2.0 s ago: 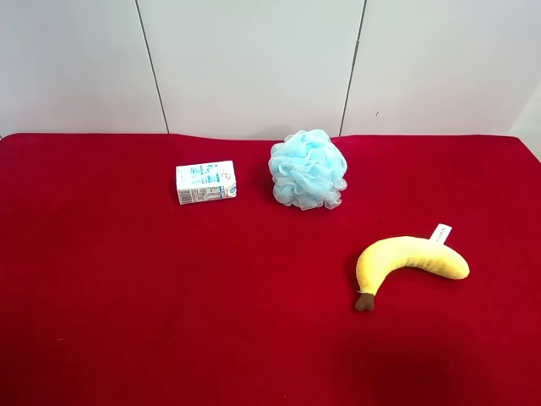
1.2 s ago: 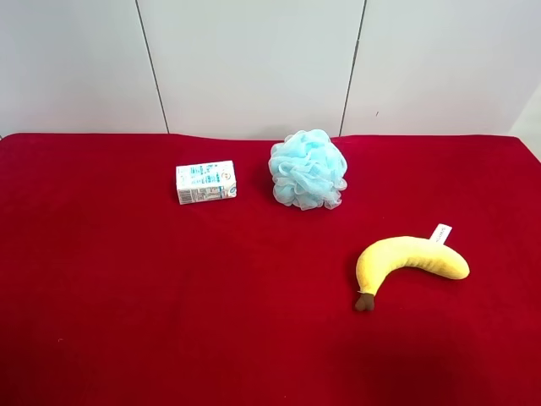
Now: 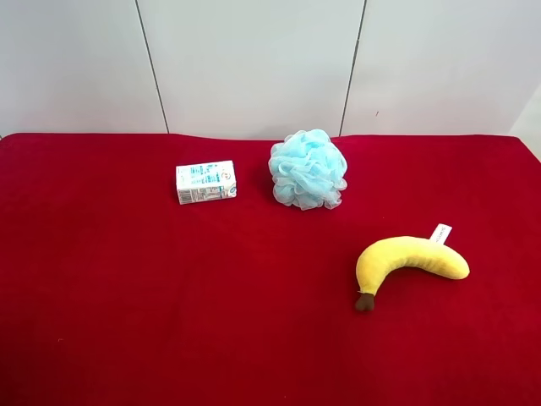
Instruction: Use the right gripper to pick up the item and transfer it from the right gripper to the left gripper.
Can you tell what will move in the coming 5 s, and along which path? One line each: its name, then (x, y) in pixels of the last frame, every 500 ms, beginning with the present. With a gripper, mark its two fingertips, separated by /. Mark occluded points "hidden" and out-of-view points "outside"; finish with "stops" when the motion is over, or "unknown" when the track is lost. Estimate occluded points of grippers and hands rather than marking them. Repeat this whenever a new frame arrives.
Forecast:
yellow plush banana: (406, 261) (406, 261) (406, 261) (406, 260) (406, 235) (370, 206) (310, 187) (283, 181) (262, 177) (276, 179) (291, 186)
left gripper: outside outside outside outside outside outside outside outside (207, 282)/(171, 189) (268, 251)/(227, 197) (260, 245)/(262, 216)
right gripper: outside (474, 275)/(463, 262) (447, 294)/(439, 266) (438, 289)/(433, 268) (441, 259)/(437, 247) (416, 235)/(410, 219) (372, 220)/(363, 197) (349, 217)/(340, 193) (329, 217)/(322, 193) stops

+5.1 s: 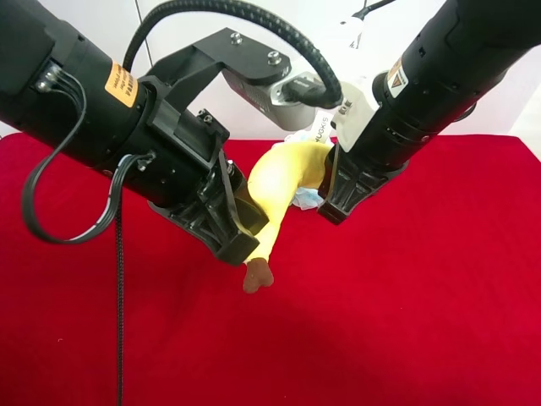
yellow plush banana: (293, 187) (296, 185) (298, 184) (298, 184) (298, 184) (297, 183) (271, 183) (161, 206) (100, 232) (98, 248) (92, 251)
left gripper: (255, 245)/(266, 220) (257, 244)/(268, 219) (258, 242)/(269, 217) (258, 242)/(269, 217) (258, 242)/(269, 217) (257, 241)/(268, 217) (235, 233)/(244, 214) (142, 240)/(150, 224) (93, 255)/(100, 240) (102, 235)/(107, 222) outside
right gripper: (328, 217)/(321, 193) (363, 215)/(353, 194) (397, 212)/(385, 195) outside outside outside outside outside outside outside outside

